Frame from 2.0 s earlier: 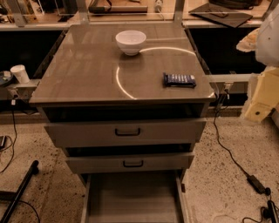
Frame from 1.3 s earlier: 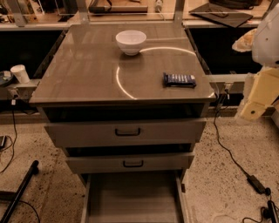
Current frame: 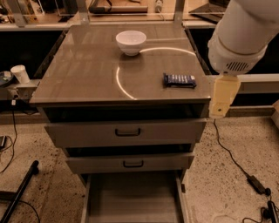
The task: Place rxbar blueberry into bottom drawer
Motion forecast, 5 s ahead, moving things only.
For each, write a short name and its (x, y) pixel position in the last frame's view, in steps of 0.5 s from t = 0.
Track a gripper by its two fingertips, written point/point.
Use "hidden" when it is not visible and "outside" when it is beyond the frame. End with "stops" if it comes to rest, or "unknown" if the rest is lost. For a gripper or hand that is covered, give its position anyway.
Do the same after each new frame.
robot gripper with yellow fingers: (217, 116)/(210, 46) (211, 107)/(204, 45) (207, 100)/(199, 43) (202, 94)/(196, 41) (202, 91)/(195, 40) (203, 89)/(196, 40) (204, 87)/(197, 40) (199, 84)/(193, 39) (195, 84)/(189, 41) (191, 86)/(185, 45) (190, 89)/(183, 50)

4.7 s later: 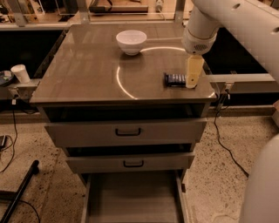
dark blue RXBAR blueberry bar: (180, 81) (180, 81) (180, 81) (180, 81) (180, 81) (180, 81) (178, 77) (177, 74) (177, 74) (179, 69) (183, 66)
robot gripper with yellow fingers: (191, 88)/(184, 47) (189, 90)/(183, 51) (188, 91)/(181, 54) (187, 92)/(180, 57) (187, 93)/(179, 58) (185, 91)/(179, 64) (183, 85)/(180, 68) (182, 80)/(180, 70) (181, 80)/(180, 70) (183, 75)/(182, 65) (187, 72)/(186, 61)

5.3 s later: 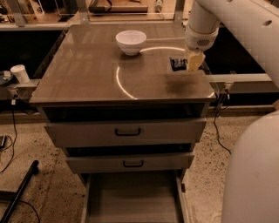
dark blue RXBAR blueberry bar: (187, 64) (191, 65) (191, 69) (191, 73) (194, 79) (195, 85) (193, 93) (189, 103) (187, 110) (186, 116) (186, 125)
robot gripper with yellow fingers: (191, 70)/(189, 59) (194, 72)/(193, 60) (195, 76)/(194, 63) (196, 82)/(194, 67) (199, 88)/(197, 72) (199, 96)/(197, 78) (197, 104)/(195, 85) (192, 115)/(191, 95) (189, 122)/(189, 102) (188, 129)/(187, 108) (188, 138)/(187, 117)

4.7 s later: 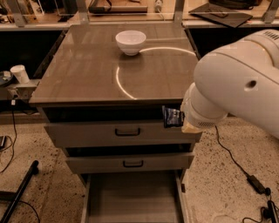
dark blue RXBAR blueberry bar: (185, 118) (186, 129) (187, 139) (187, 149) (187, 157) (185, 165) (184, 172) (184, 177) (182, 179) (177, 181) (171, 183)
robot gripper with yellow fingers: (187, 131)/(187, 110) (188, 141)/(187, 120) (188, 152)/(188, 131) (189, 161)/(189, 141) (189, 170)/(189, 149) (188, 178)/(188, 158) (187, 185)/(187, 166) (187, 190)/(187, 171) (184, 192)/(185, 173) (179, 193)/(180, 176) (174, 195)/(175, 178)

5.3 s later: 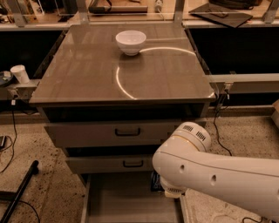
dark blue RXBAR blueberry bar: (168, 184) (163, 186) (159, 189) (158, 195) (158, 201) (159, 206) (160, 212) (161, 210) (163, 203) (163, 206) (163, 209)
robot gripper with yellow fingers: (171, 196)/(172, 178) (167, 198)/(167, 181) (163, 200)/(163, 183) (162, 206)/(163, 190) (161, 212)/(162, 196) (161, 216)/(163, 201) (161, 221)/(163, 207) (162, 218)/(164, 205) (163, 211)/(167, 199) (163, 214)/(166, 201) (163, 216)/(166, 204)

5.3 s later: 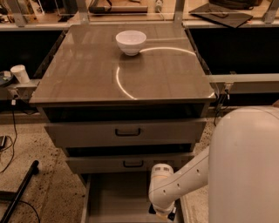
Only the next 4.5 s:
robot gripper with yellow fingers: (162, 218)/(166, 206) (161, 218)/(165, 206) (160, 218)/(164, 207) (159, 219)/(163, 208) (159, 220)/(163, 209) (159, 221)/(163, 211) (160, 221)/(163, 211) (161, 220)/(165, 210) (162, 220)/(167, 210) (163, 218)/(168, 209)

